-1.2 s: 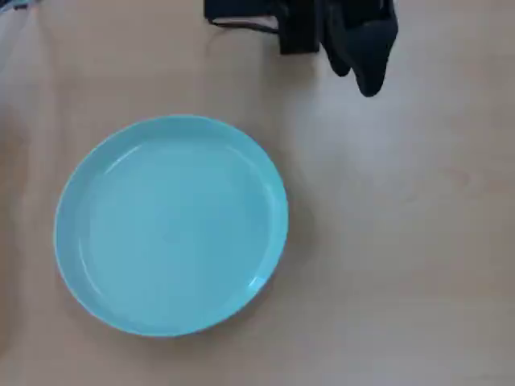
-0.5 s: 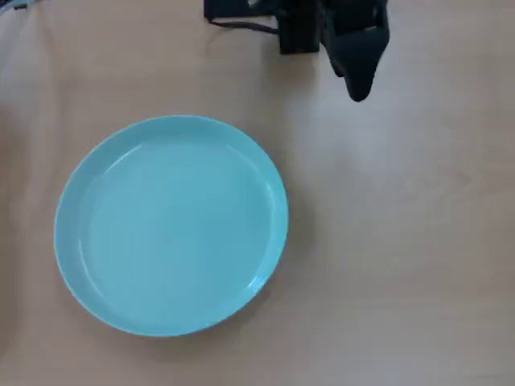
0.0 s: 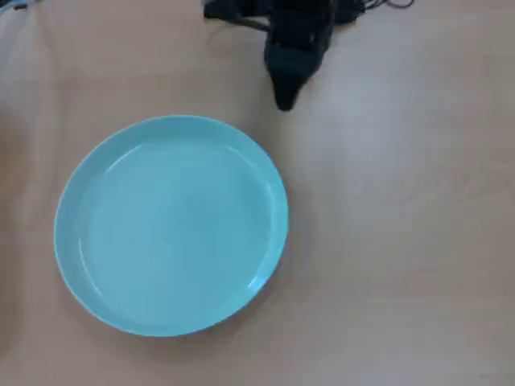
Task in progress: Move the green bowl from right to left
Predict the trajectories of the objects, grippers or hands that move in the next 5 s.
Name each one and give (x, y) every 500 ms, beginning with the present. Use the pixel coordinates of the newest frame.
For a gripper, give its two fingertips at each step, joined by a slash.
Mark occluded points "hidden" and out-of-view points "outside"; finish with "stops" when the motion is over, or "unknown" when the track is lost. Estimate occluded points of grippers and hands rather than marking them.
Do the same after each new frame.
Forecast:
turquoise shallow bowl: (171, 225) (171, 225) (171, 225) (171, 225) (171, 225) (171, 225) (172, 227) (172, 228) (189, 240) (257, 261) (347, 257)
gripper: (285, 116)/(299, 99) (252, 114)/(278, 100) (235, 136)/(261, 125) (228, 154)/(252, 139) (222, 165)/(243, 148) (229, 162)/(241, 152) (237, 159)/(237, 159) (240, 161)/(240, 161) (259, 171)/(259, 171) (307, 178)/(307, 178) (368, 169)/(368, 169)

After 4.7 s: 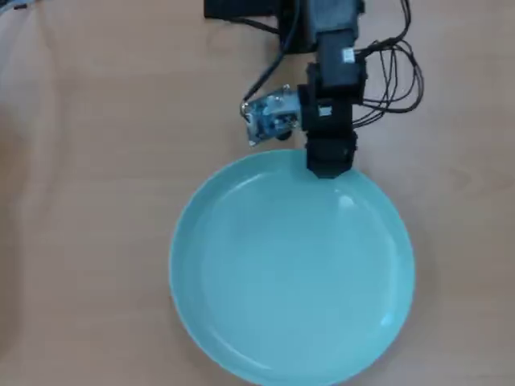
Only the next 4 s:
turquoise shallow bowl: (292, 269) (384, 249) (454, 231) (477, 223) stops
gripper: (330, 177)/(330, 177) (390, 160)/(390, 160) (437, 136)/(437, 136) (447, 134)/(447, 134) (441, 136)/(441, 136) (453, 148)/(434, 129) (456, 145)/(434, 122) (420, 138)/(400, 116) (401, 143)/(383, 121)

